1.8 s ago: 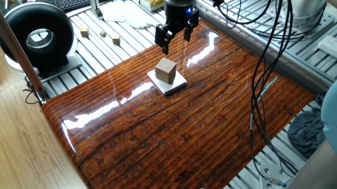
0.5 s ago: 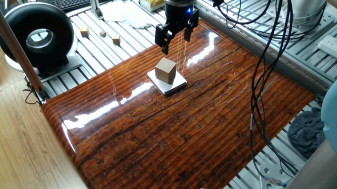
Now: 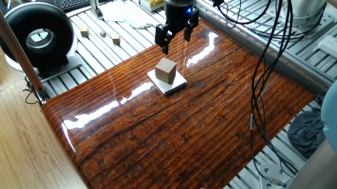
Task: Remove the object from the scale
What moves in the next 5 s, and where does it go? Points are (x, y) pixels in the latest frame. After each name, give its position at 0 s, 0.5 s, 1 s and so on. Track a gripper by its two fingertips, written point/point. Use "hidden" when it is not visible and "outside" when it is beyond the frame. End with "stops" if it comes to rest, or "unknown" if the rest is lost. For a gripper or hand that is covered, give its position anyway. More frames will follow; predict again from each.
gripper: (166, 52)/(186, 41) (166, 52)/(186, 41) (179, 53)/(179, 53) (188, 57)/(188, 56) (178, 51)/(178, 51) (163, 50)/(169, 43) (161, 56)/(170, 44) (161, 60)/(173, 45) (162, 62)/(174, 47) (165, 64)/(176, 52) (165, 68)/(177, 57)

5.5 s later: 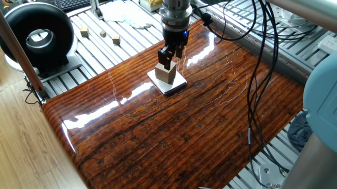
gripper: (167, 68)/(178, 58) (165, 67)/(175, 57) (167, 61)/(175, 51) (165, 63)/(173, 53) (163, 65)/(173, 55) (159, 68)/(171, 58) (157, 68)/(169, 59) (155, 69)/(167, 61) (155, 70)/(167, 62) (156, 69)/(167, 61) (156, 69)/(169, 60)

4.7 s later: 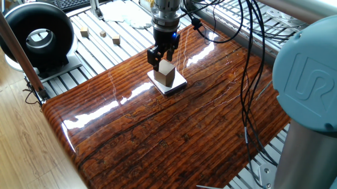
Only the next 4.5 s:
large wooden cube: (164, 73) (164, 73) (164, 73) (165, 73) (165, 73) (159, 70) (151, 73) (147, 77) (143, 81) (141, 84)
gripper: (156, 69)/(168, 61) (156, 70)/(170, 59) (155, 71)/(169, 61) (157, 75)/(168, 66) (164, 73)/(164, 73) (158, 71)/(158, 71) (148, 74)/(148, 74) (136, 81)/(148, 76) (131, 81)/(147, 73) (142, 74)/(143, 73)

